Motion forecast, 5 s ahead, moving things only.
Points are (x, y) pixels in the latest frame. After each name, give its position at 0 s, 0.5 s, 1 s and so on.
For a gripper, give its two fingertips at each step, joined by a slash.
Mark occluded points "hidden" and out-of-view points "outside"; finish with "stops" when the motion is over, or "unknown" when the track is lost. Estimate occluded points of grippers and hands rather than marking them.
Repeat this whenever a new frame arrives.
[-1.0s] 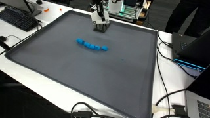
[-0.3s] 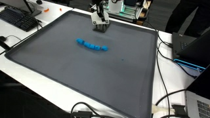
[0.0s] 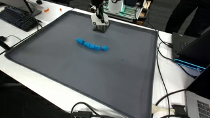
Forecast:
white dough scraper: (100, 19) (99, 22) (98, 24) stops
gripper: (103, 22)/(103, 23) (101, 25)/(101, 26) (101, 28)/(101, 28) (101, 28)/(101, 28) (102, 27)/(101, 29) (102, 23)/(99, 28) (102, 16)/(100, 23) (101, 9)/(100, 16) (97, 6)/(99, 13) (93, 4)/(101, 10) (93, 3)/(103, 8)

